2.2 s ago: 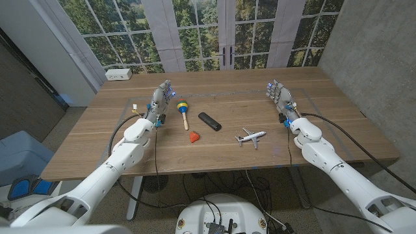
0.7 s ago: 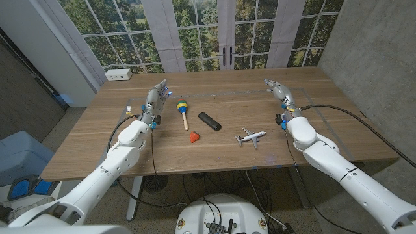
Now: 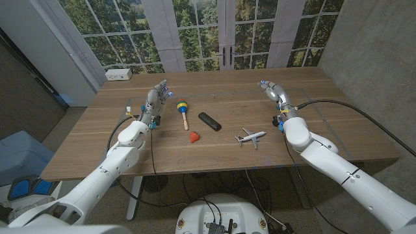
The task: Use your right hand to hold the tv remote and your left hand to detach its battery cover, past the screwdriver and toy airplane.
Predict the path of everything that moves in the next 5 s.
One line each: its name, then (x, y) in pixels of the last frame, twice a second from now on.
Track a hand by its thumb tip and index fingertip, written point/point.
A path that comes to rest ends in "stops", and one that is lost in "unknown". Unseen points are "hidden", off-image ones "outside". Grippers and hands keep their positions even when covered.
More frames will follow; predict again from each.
right robot hand: (266, 89)/(259, 83) (258, 89)/(255, 83) (248, 88)/(249, 82) (240, 88)/(241, 83) (234, 91)/(235, 84) (229, 94)/(230, 87) (225, 97)/(225, 91) (218, 103)/(220, 94) (214, 107)/(216, 97) (212, 110)/(215, 101) (212, 114)/(214, 105)

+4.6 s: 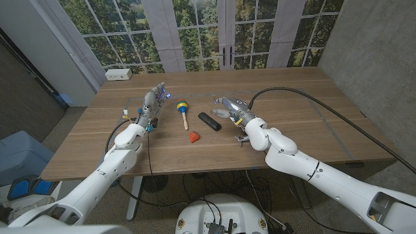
right robot hand: (212, 111)/(214, 101) (212, 115)/(214, 105) (213, 118)/(215, 109) (213, 121)/(215, 111) (213, 124)/(215, 113) (213, 127)/(214, 114) (214, 127)/(216, 114) (217, 124)/(218, 112) (213, 125)/(215, 116) stops

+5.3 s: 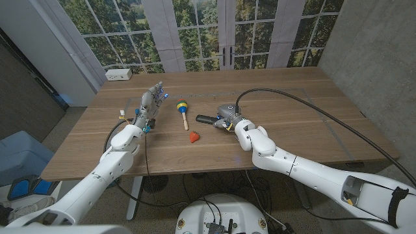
black tv remote: (209, 120) (210, 120) (213, 118) (215, 112) (215, 106) (214, 103) (211, 100) (209, 98) (208, 95) stops
black battery cover: (202, 118) (203, 118) (206, 116) (207, 109) (208, 102) (206, 99) (204, 96) (202, 94) (200, 91) stops
left robot hand: (157, 88)/(161, 82) (157, 88)/(161, 82) (159, 88)/(163, 81) (161, 88)/(165, 81) (163, 88)/(168, 82) (166, 89)/(173, 83) (171, 90)/(180, 83) (176, 90)/(184, 82) (182, 90)/(190, 84) (189, 89)/(195, 86) (191, 89)/(197, 88)
right robot hand: (214, 124)/(218, 116) (213, 124)/(218, 117) (215, 122)/(220, 115) (216, 117)/(222, 109) (217, 112)/(223, 104) (216, 109)/(223, 101) (214, 106)/(220, 98) (212, 104)/(218, 96) (210, 103)/(217, 94) stops

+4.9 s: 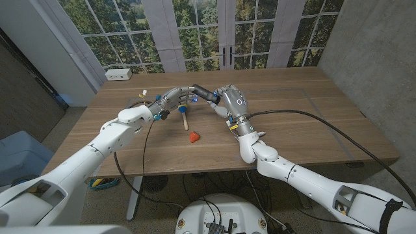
black tv remote: (205, 94) (205, 93) (205, 93) (205, 92) (204, 92) (203, 92) (204, 91) (205, 91) (207, 91) (208, 91) (214, 91)
black battery cover: (198, 90) (197, 89) (197, 89) (196, 88) (196, 87) (190, 84) (185, 82) (183, 81) (182, 81) (180, 81) (184, 86)
left robot hand: (191, 89)/(196, 88) (192, 89)/(197, 89) (194, 89)/(198, 90) (194, 88)/(198, 91) (194, 86)/(196, 92) (190, 81)/(190, 88) (182, 79)/(184, 86) (180, 78)/(182, 85) (178, 78)/(182, 85) (177, 78)/(181, 85) (180, 82)/(184, 88)
right robot hand: (208, 101)/(215, 92) (207, 101)/(215, 92) (207, 100)/(214, 91) (206, 100)/(214, 91) (206, 99)/(214, 90) (207, 99)/(213, 90) (208, 99)/(214, 89) (209, 98)/(216, 89) (210, 98)/(217, 89) (211, 98)/(218, 89) (216, 98)/(224, 89)

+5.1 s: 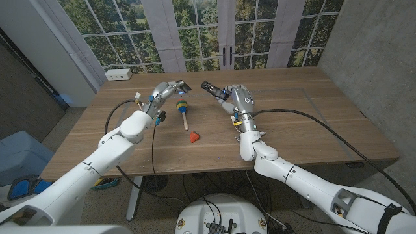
black tv remote: (215, 91) (220, 92) (223, 97) (226, 103) (228, 108) (229, 111) (229, 112) (229, 112) (229, 111) stops
black battery cover: (185, 87) (187, 93) (186, 97) (186, 102) (187, 106) (190, 110) (195, 112) (198, 116) (199, 121) stops
left robot hand: (181, 83)/(185, 89) (185, 88)/(186, 94) (185, 93)/(185, 99) (185, 98)/(185, 103) (188, 102)/(186, 107) (192, 107)/(188, 110) (196, 112)/(194, 108) (198, 118)/(196, 110) (199, 112)/(194, 100) (203, 104)/(196, 89) (202, 95)/(194, 79)
right robot hand: (217, 98)/(225, 89) (222, 99)/(229, 90) (224, 103)/(232, 95) (226, 107)/(234, 99) (227, 111)/(235, 103) (228, 113)/(237, 106) (229, 115)/(237, 108) (229, 116)/(238, 108) (229, 114)/(238, 107) (231, 113)/(237, 103) (229, 105)/(235, 98)

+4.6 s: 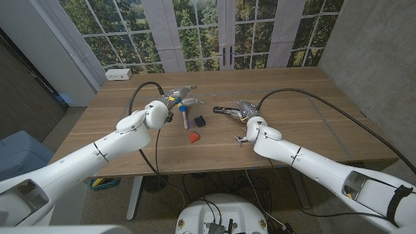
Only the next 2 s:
left robot hand: (203, 103)/(196, 86) (201, 93)/(194, 77) (198, 84)/(191, 70) (190, 80)/(187, 70) (185, 79)/(184, 71)
right robot hand: (231, 112)/(237, 102) (228, 103)/(234, 97) (229, 95)/(233, 92) (240, 93)/(236, 89) (246, 92)/(242, 86)

